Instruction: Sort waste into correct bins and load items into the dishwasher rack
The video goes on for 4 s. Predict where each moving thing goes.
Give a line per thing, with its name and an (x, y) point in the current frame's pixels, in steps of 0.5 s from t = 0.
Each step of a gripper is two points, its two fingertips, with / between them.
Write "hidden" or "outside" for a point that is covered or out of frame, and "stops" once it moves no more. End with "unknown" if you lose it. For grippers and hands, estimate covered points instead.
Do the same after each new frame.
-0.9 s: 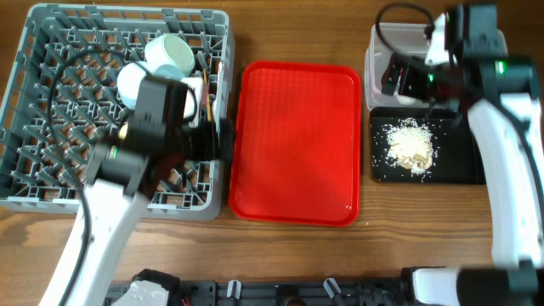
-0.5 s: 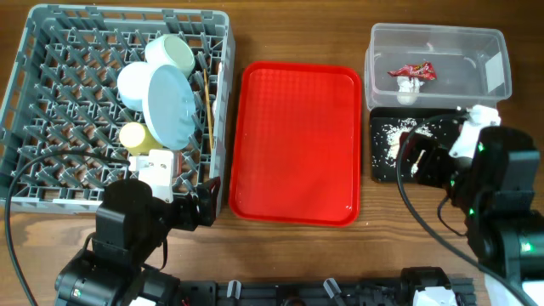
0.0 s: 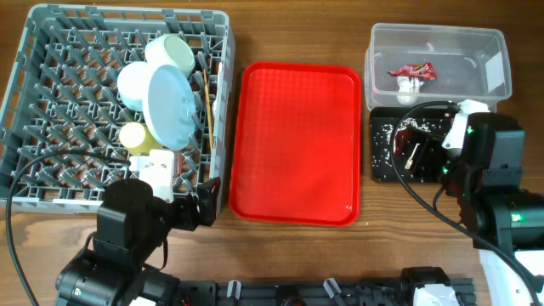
robot's left gripper: (171, 173)/(217, 180) (171, 174)/(217, 180) (171, 174)/(217, 180) (171, 174)/(217, 180) (171, 174)/(217, 180) (146, 169)/(191, 166) (146, 157)/(192, 162) (150, 159)/(196, 165) (150, 159)/(196, 165)
robot's right gripper: (399, 135)/(445, 146) (400, 138)/(446, 141) (386, 157)/(435, 151) (382, 160)/(430, 153) stops

